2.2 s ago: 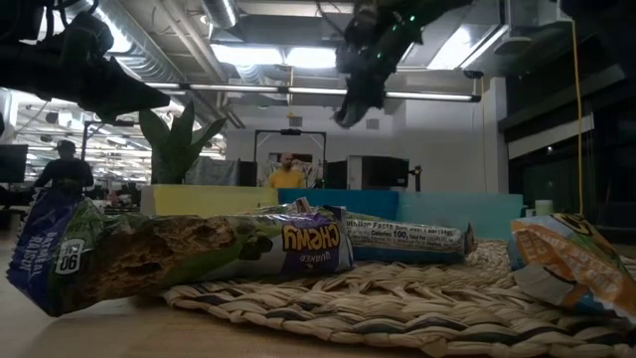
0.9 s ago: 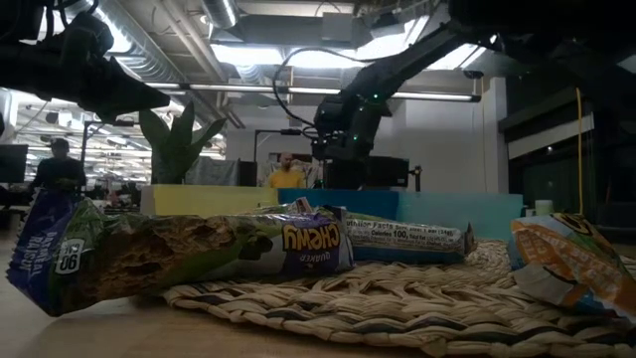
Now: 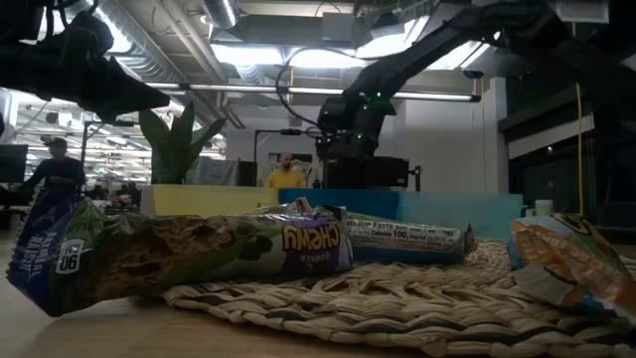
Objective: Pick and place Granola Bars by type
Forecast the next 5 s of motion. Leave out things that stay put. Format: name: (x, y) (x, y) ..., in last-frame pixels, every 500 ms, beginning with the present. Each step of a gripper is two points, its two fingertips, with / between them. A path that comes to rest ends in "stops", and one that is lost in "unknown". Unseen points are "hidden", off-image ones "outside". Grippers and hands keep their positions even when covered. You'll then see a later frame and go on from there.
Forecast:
robot's right gripper: (339, 204)/(344, 208) (337, 146)/(341, 150) (355, 91)/(358, 96) (372, 21)/(375, 32) outside outside outside outside outside (376, 21)/(355, 74) (391, 147)/(383, 180)

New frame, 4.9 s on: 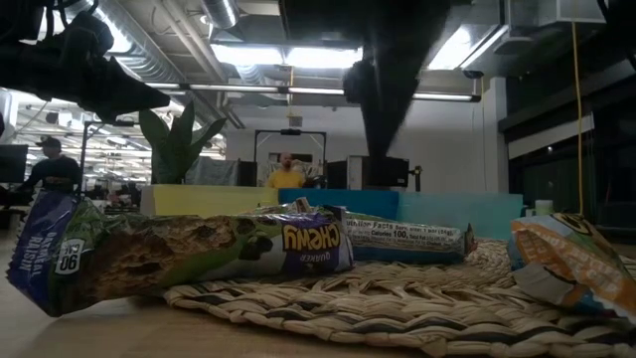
blue and white granola bar: (396, 240) (396, 240) (396, 240) (405, 205) (415, 170) (411, 59) (416, 9) (421, 10) (410, 38) (414, 124) (429, 174)
robot's right gripper: (388, 119)/(378, 162) (353, 187)/(363, 200) (359, 243)/(367, 239) (375, 252)/(379, 246) (425, 182)/(424, 183) (401, 51)/(402, 54) outside/(408, 2) (413, 19)/(414, 21) (410, 51)/(411, 52) (410, 136)/(412, 137) (431, 180)/(432, 180)

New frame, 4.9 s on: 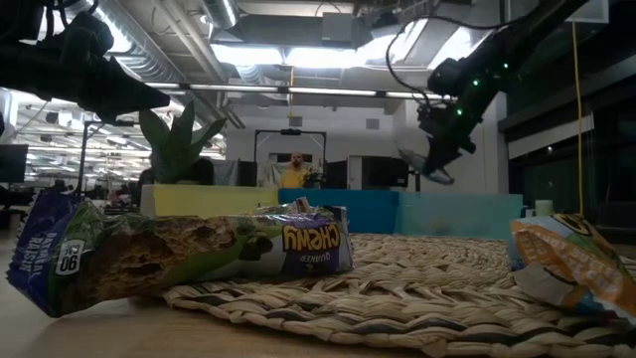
blue and white granola bar: (426, 167) (440, 201) hidden hidden hidden hidden hidden hidden hidden hidden hidden
robot's left gripper: (170, 102)/(170, 102) (170, 102)/(170, 102) (170, 102)/(170, 102) (170, 102)/(170, 102) (170, 102)/(170, 102) (170, 102)/(170, 102) (170, 100)/(170, 100) (170, 100)/(170, 100) (162, 95)/(162, 94) (159, 30)/(159, 30) (137, 86)/(137, 86)
robot's right gripper: (426, 174)/(428, 175) (437, 204)/(438, 205) (442, 222)/(443, 222) (438, 219)/(443, 221) (418, 180)/(425, 183) (407, 89)/(411, 95) (411, 26)/(413, 37) outside outside outside outside

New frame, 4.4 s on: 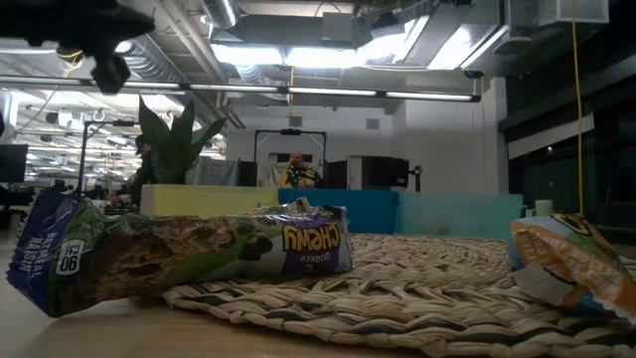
red-ended granola bar: hidden hidden hidden hidden hidden hidden hidden (187, 160) (249, 95) (285, 39) (295, 11)
robot's left gripper: (156, 27)/(156, 26) (152, 68)/(152, 67) (40, 163)/(35, 153) (50, 221)/(55, 189) (65, 254)/(99, 241) (72, 250)/(88, 246) (79, 244)/(85, 242) (157, 185)/(162, 181) (241, 103)/(246, 100) (288, 51)/(292, 48) (297, 15)/(300, 13)

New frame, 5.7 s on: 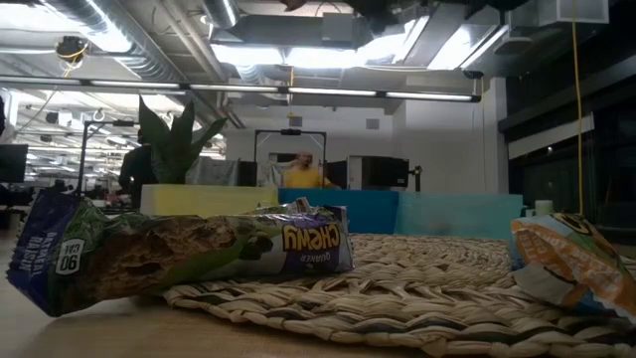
red-ended granola bar: (296, 1) (296, 1) (296, 1) hidden (364, 8) (449, 14) (486, 35) (483, 84) (467, 144) (457, 195) (459, 212)
robot's left gripper: outside outside outside outside outside (270, 3)/outside stops
robot's right gripper: outside outside outside outside outside outside (465, 27)/(465, 29) (455, 60)/(455, 62) (436, 132)/(436, 133) (439, 184)/(440, 185) (437, 212)/(438, 213)

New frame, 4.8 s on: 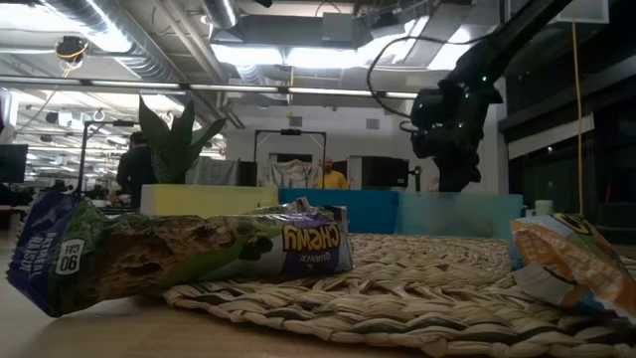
robot's left gripper: (271, 6)/outside (271, 6)/outside (270, 8)/(281, 3) (267, 21)/(278, 18) (267, 22)/(278, 18) (268, 26)/(279, 22) (266, 38)/(278, 34) (265, 34)/(277, 28) (265, 34)/(277, 25) (255, 50)/(264, 41) (243, 113)/(248, 101)
robot's right gripper: (441, 205)/(442, 206) (432, 211)/(437, 212) (390, 111)/(394, 120) outside outside outside (523, 65)/(523, 65) (510, 89)/(510, 89) (518, 81)/(517, 82) stops

